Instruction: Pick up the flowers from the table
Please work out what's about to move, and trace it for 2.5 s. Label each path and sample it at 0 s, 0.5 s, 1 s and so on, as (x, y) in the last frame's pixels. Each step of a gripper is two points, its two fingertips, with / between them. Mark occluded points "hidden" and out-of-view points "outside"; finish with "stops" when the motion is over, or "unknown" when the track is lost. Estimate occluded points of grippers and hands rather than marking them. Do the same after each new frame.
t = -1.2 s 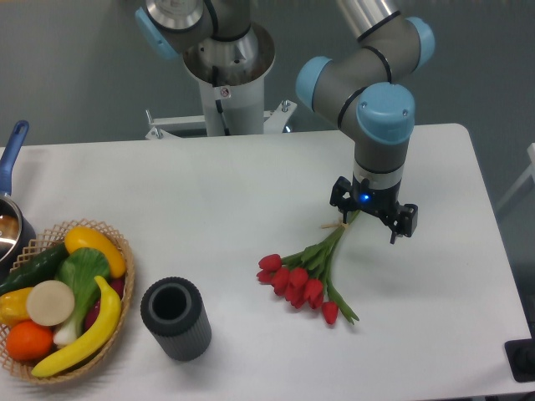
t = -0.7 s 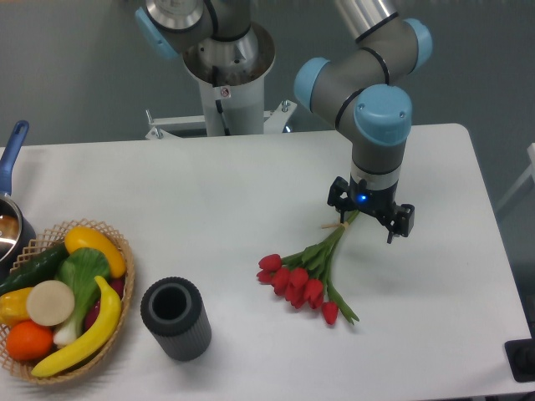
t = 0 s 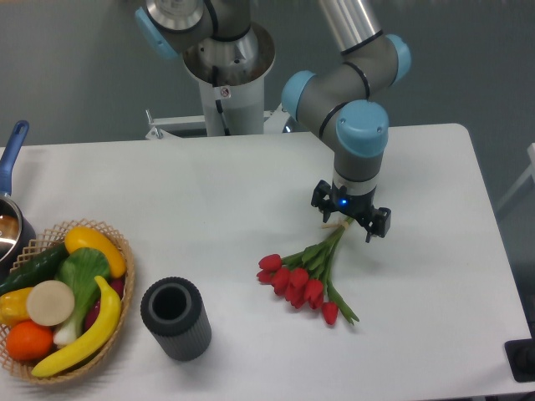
bunch of red tulips: (314, 263) (314, 263) (314, 263) (315, 263) (333, 258) (353, 252)
gripper: (367, 237)/(328, 219) (363, 245)/(325, 226) (349, 250)/(313, 230) (330, 243)/(329, 242) (343, 237)/(343, 237) (382, 228)/(381, 228)

